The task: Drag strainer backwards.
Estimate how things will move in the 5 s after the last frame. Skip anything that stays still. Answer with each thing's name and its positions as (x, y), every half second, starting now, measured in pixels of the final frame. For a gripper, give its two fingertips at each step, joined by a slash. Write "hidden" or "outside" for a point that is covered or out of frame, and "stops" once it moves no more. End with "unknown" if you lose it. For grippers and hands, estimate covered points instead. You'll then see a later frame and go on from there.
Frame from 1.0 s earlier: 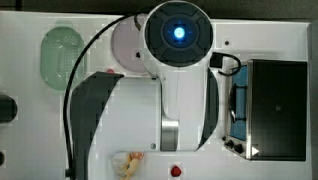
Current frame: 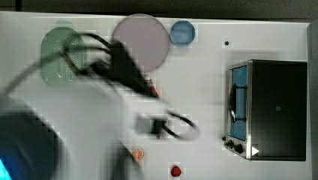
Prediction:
green oval strainer: (64, 58) (64, 58) (64, 58) (64, 60) (64, 62) (65, 64) (65, 70) (64, 80) (63, 90) (63, 102) (62, 113)
robot gripper: (98, 67)/(117, 79) (55, 71)/(61, 85) (57, 58)/(60, 71) (62, 63)/(63, 72) (66, 69)/(67, 75) (63, 73)/(64, 77) (61, 78)/(62, 82) (61, 89)/(61, 93) (59, 99)/(60, 103) (57, 111)/(57, 115) (54, 121)/(55, 125)

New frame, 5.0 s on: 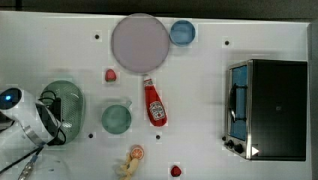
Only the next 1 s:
green oval strainer: (62, 112) (61, 120) (59, 128)
robot gripper: (55, 121)/(55, 125) (51, 129)/(51, 133) (47, 137)/(48, 142)

